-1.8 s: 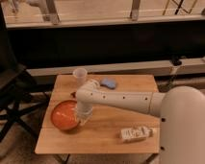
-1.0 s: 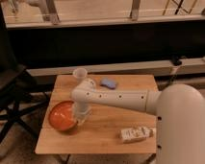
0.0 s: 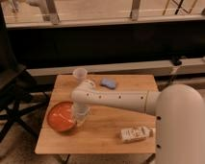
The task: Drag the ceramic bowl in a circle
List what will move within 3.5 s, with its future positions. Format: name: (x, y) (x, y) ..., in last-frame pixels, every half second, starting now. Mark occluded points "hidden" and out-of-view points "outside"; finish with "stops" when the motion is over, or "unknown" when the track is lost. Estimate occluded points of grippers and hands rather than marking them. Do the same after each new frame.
orange ceramic bowl: (62, 117) (65, 116) (67, 115) (66, 115) (65, 115) (64, 115) stops

